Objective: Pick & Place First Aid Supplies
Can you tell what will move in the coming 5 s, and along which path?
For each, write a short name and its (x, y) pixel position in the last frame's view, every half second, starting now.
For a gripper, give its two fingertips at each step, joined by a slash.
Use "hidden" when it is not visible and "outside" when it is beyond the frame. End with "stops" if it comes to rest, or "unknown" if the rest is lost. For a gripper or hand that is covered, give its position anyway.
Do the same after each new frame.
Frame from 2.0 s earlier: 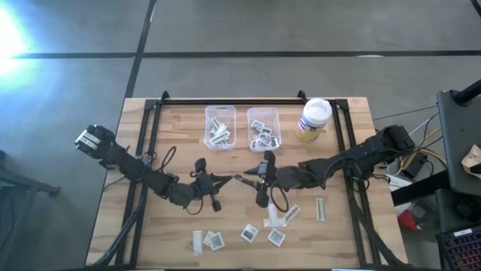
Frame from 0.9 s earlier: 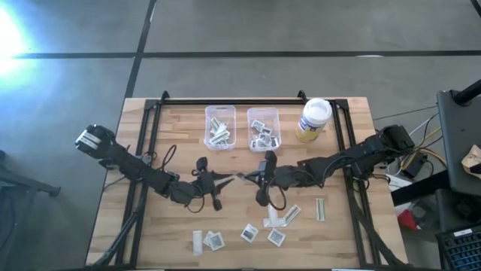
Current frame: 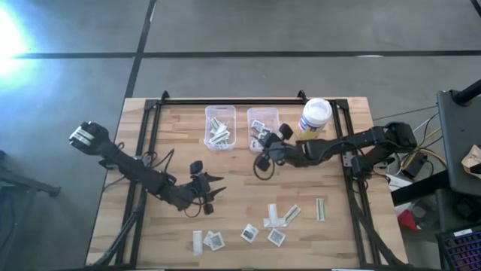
square wipe packet: (255, 138) (259, 129) (264, 126) stops
white wrapped bandage: (198, 242) (198, 242) (198, 242) (198, 242) (198, 242) (198, 242) (198, 242) (198, 242) (206, 221) (213, 199) (214, 198)
square wipe packet: (216, 242) (216, 242) (216, 242) (216, 242) (216, 242) (216, 242) (216, 242) (216, 242) (218, 236) (220, 231) (220, 231)
square wipe packet: (211, 239) (211, 239) (211, 239) (211, 239) (211, 239) (211, 239) (211, 239) (211, 239) (216, 233) (222, 227) (222, 227)
robot's left gripper: (224, 178)/(226, 186) (224, 191)/(224, 199) (221, 200)/(221, 209) (209, 217)/(208, 225) (199, 225)/(199, 233) (196, 234)/(195, 242) (200, 236)/(199, 244) (196, 237)/(196, 244) (204, 215)/(206, 221) (211, 195)/(214, 199) (214, 190)/(217, 194)
robot's right gripper: (259, 141)/(259, 141) (264, 134)/(264, 134) (264, 132)/(264, 132) (265, 133)/(265, 132) (263, 133)/(266, 131) (258, 144)/(261, 141) (259, 182)/(260, 179) (260, 187)/(261, 184) (260, 187)/(260, 185) (261, 192)/(261, 189) (258, 198)/(259, 195)

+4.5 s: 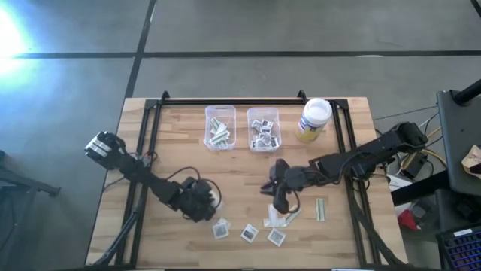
white wrapped bandage: (213, 199) (214, 198) (215, 197) (215, 195) (216, 195) (216, 195) (216, 195) (216, 195) (215, 194) (214, 192) (213, 188)
robot's left gripper: (211, 195)/(214, 199) (214, 190)/(217, 194) (204, 186)/(207, 190) (207, 185)/(210, 189) (207, 187)/(211, 192) (205, 185)/(210, 192) (205, 185)/(210, 192) (205, 184)/(210, 191) (201, 185)/(207, 191) (201, 185)/(203, 187) (203, 185)/(203, 185)

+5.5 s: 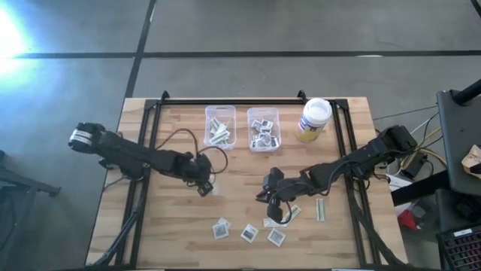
white wrapped bandage: (213, 184) (210, 148) (213, 129) (218, 129) (219, 133) stops
robot's left gripper: (206, 176)/(206, 176) (204, 142)/(204, 142) (203, 117)/(203, 117) (211, 125)/(211, 125) (212, 124)/(212, 125) (209, 120)/(214, 123) (213, 139)/(216, 143) (208, 190)/(209, 196) (203, 205)/(203, 210) stops
robot's right gripper: (257, 200)/(257, 198) (257, 200)/(257, 198) (257, 200)/(257, 198) (257, 200)/(257, 198) (261, 209)/(261, 206) (267, 222)/(267, 220) (278, 224)/(278, 222) (283, 217)/(284, 215) (310, 224)/(312, 221) (315, 236)/(318, 230) (289, 241)/(292, 237)

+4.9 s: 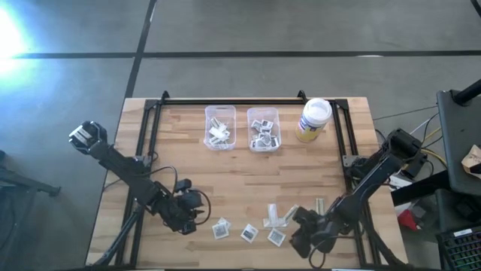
square wipe packet: (277, 237) (277, 237) (277, 237) (277, 237) (277, 237) (277, 238) (279, 239) (277, 236) (269, 218) (262, 171) (262, 142)
robot's right gripper: (290, 242)/(292, 238) (284, 241)/(287, 238) (282, 235)/(286, 232) (282, 236)/(285, 233) (283, 237)/(286, 235) (286, 235)/(286, 235) (286, 236)/(286, 236) (284, 233)/(284, 233) (275, 216)/(275, 216) (266, 167)/(266, 167) (270, 129)/(270, 129)

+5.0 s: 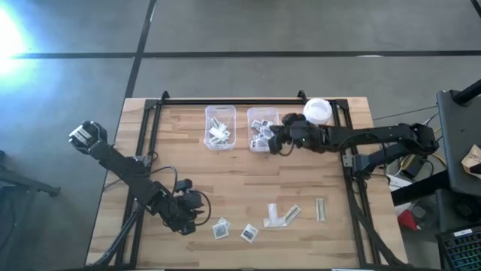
robot's right gripper: (270, 129)/(270, 129) (267, 132)/(267, 132) (267, 133)/(267, 133) (264, 152)/(266, 149) (279, 198)/(279, 196) (303, 215)/(304, 213) (305, 207)/(308, 205) (299, 206)/(303, 203) (295, 208)/(298, 205) stops

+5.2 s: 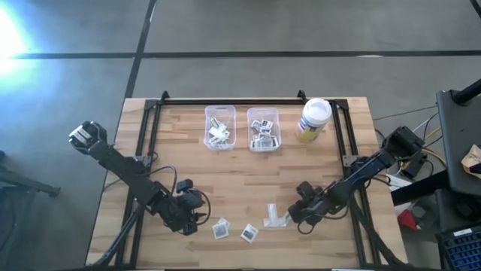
printed wrapped bandage: (291, 215) (291, 213) (290, 209) (283, 199) (265, 202) (253, 210) (244, 209) (243, 207) (238, 201) (228, 179) (219, 142)
robot's left gripper: (205, 204)/(206, 214) (205, 204)/(206, 214) (209, 196)/(211, 206) (224, 193)/(225, 203) (233, 196)/(233, 207) (239, 205)/(238, 216) (244, 204)/(244, 214) (244, 206)/(244, 208) (242, 206)/(242, 206) (231, 178)/(231, 178) (219, 140)/(219, 140)
robot's right gripper: (296, 206)/(297, 205) (296, 206)/(296, 206) (298, 200)/(298, 200) (292, 190)/(292, 190) (274, 194)/(274, 194) (261, 201)/(261, 201) (249, 203)/(249, 203) (250, 202)/(250, 202) (249, 203)/(249, 202) (259, 196)/(262, 189) (259, 202)/(261, 196)

